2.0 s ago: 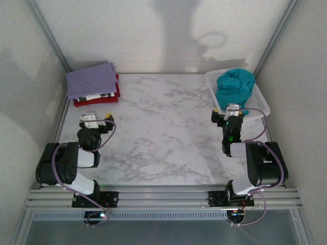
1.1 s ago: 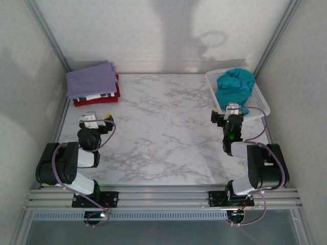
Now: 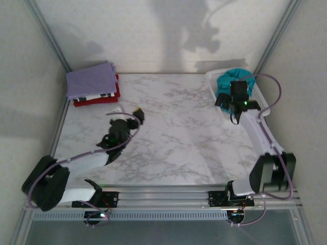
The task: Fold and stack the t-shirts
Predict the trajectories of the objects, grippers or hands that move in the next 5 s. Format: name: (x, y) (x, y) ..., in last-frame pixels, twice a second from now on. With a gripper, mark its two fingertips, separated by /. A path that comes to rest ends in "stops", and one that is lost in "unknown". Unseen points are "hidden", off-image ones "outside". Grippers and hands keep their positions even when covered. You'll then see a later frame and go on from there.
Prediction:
teal t-shirt: (235, 90) (235, 90) (235, 90) (235, 90) (235, 90) (233, 91) (226, 91) (208, 102) (186, 117) (174, 126) (174, 126)
robot's left gripper: (122, 113)/(138, 108) (175, 100)/(191, 99) (195, 104)/(209, 103) (198, 100)/(212, 99) (191, 100)/(204, 98) (177, 97)/(191, 94) (160, 98)/(173, 93) (136, 93)/(149, 88) (118, 109)/(133, 104) (151, 117)/(168, 117) (196, 122)/(210, 129)
robot's right gripper: (222, 100)/(240, 106) (231, 87)/(245, 91) (230, 82)/(240, 84) (233, 82)/(241, 85) (233, 80)/(233, 80) (230, 70)/(231, 70) (231, 53)/(231, 53) (208, 48)/(208, 48) (160, 96)/(169, 97) (206, 78)/(216, 82) (231, 91)/(240, 98)

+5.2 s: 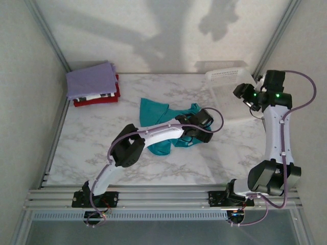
teal t-shirt: (174, 126) (174, 126) (170, 123) (160, 122) (144, 123) (141, 124) (140, 124) (140, 104) (146, 107) (154, 133) (154, 137)
robot's left gripper: (196, 129)/(208, 136) (203, 132)/(213, 137) (202, 134)/(203, 134) (157, 77)/(157, 77) (107, 112)/(107, 112) (103, 104)/(103, 104) (103, 103)/(103, 103) (98, 82)/(98, 82) (95, 81)/(95, 81) (99, 134)/(107, 129) (124, 136)/(133, 134)
robot's right gripper: (236, 93)/(245, 100) (234, 94)/(243, 102) (234, 94)/(242, 102) (218, 100)/(226, 107) (180, 112)/(188, 117) (169, 123)/(175, 125) (166, 125)/(166, 125) (183, 92)/(183, 92) (192, 114)/(193, 114) (194, 147)/(207, 148) (197, 143)/(210, 146)

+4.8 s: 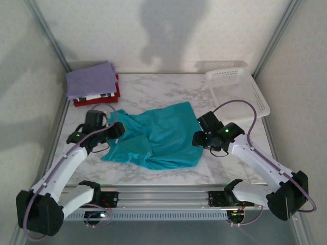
teal t-shirt: (154, 137) (154, 137) (154, 137) (155, 137) (155, 137) (156, 136) (156, 136) (156, 136) (156, 136) (146, 129) (121, 121)
robot's left gripper: (113, 132)/(122, 128) (138, 135)/(147, 135) (142, 137)/(148, 137) (150, 126)/(150, 126) (147, 160)/(155, 160) (146, 143)/(155, 143) (156, 152)/(162, 154) (154, 156)/(160, 158) (151, 156)/(151, 156) (85, 102)/(85, 102) (86, 109)/(86, 109)
robot's right gripper: (197, 142)/(209, 144) (197, 143)/(209, 146) (198, 141)/(209, 145) (200, 140)/(211, 143) (201, 138)/(212, 142) (201, 137)/(212, 141) (202, 137)/(214, 141) (203, 138)/(214, 142) (203, 138)/(214, 142) (200, 140)/(211, 144) (175, 139)/(186, 141)

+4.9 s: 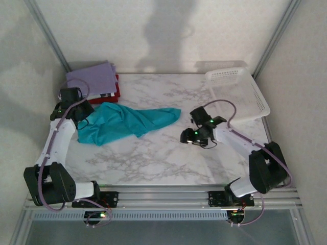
teal t-shirt: (121, 121) (121, 121) (121, 121) (121, 121) (121, 121) (127, 108) (141, 120) (158, 138) (161, 141) (161, 139) (162, 128)
robot's left gripper: (86, 109)/(86, 109) (85, 108)/(85, 108) (86, 109)/(86, 109) (86, 109)/(86, 109) (85, 107)/(85, 107) (77, 73)/(77, 73) (109, 112)/(109, 112) (120, 136)/(129, 132) (146, 161)/(155, 162) (136, 149)/(143, 149) (135, 131)/(144, 131)
robot's right gripper: (183, 141)/(194, 143) (145, 135)/(152, 135) (132, 135)/(137, 133) (135, 137)/(141, 134) (145, 133)/(146, 133) (175, 86)/(176, 86) (211, 129)/(211, 129) (216, 141)/(216, 140) (217, 144)/(218, 144) (213, 140)/(213, 140) (210, 132)/(210, 132)

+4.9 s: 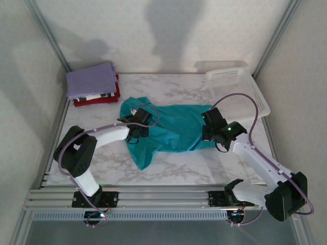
teal t-shirt: (162, 128) (162, 128) (162, 128) (162, 127) (159, 105) (153, 100) (146, 95) (142, 113) (153, 136) (158, 127) (158, 127)
robot's left gripper: (137, 130)/(145, 130) (138, 155)/(147, 158) (138, 165)/(145, 167) (140, 156)/(140, 156) (119, 76)/(119, 76) (92, 40)/(92, 40) (40, 35)/(40, 35) (27, 49)/(27, 49) (101, 67)/(101, 67) (130, 73)/(133, 73) (116, 64)/(132, 60)
robot's right gripper: (211, 132)/(211, 132) (210, 134)/(210, 134) (210, 134)/(210, 134) (211, 134)/(212, 134) (218, 94)/(218, 94) (228, 65)/(229, 65) (246, 64)/(246, 64) (243, 78)/(244, 78) (212, 91)/(212, 91) (196, 92)/(202, 92) (198, 82)/(210, 82)

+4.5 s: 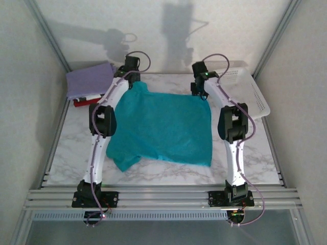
robot's left gripper: (130, 73)/(133, 73) (116, 65)/(132, 61) (102, 104)/(120, 100) (105, 151)/(120, 146) (106, 167)/(118, 161) (115, 169)/(123, 165) (123, 165)/(124, 164) (119, 168)/(124, 166) (124, 163)/(124, 163) (122, 167)/(122, 167) (124, 143)/(124, 143)
robot's right gripper: (196, 93)/(202, 93) (198, 81)/(210, 82) (205, 129)/(217, 132) (207, 160)/(215, 163) (208, 164)/(212, 166) (209, 164)/(210, 165) (209, 164)/(210, 164) (210, 162)/(210, 162) (210, 162)/(210, 162) (211, 167)/(211, 168) (210, 153)/(210, 153)

